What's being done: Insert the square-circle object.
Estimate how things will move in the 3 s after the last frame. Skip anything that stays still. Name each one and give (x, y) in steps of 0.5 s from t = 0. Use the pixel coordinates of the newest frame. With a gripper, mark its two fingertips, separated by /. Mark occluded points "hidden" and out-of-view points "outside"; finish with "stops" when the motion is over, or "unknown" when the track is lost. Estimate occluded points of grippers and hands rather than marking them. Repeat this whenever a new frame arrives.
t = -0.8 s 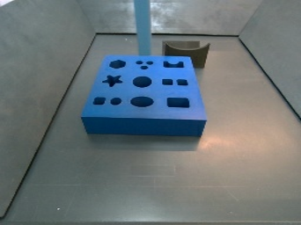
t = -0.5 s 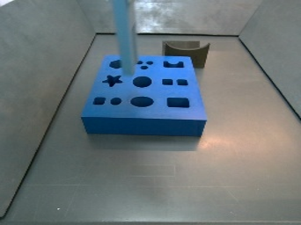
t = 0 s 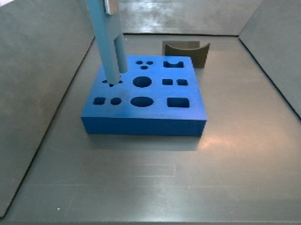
light blue square-circle peg: (108, 27) (109, 28) (108, 32) (108, 36) (103, 45) (97, 55) (91, 65)
robot gripper: (112, 14)/(98, 12) (110, 16)/(100, 12) (105, 21)/(101, 16) (100, 26)/(103, 20) (94, 36)/(98, 30) (88, 48)/(93, 41) (82, 60)/(87, 53)

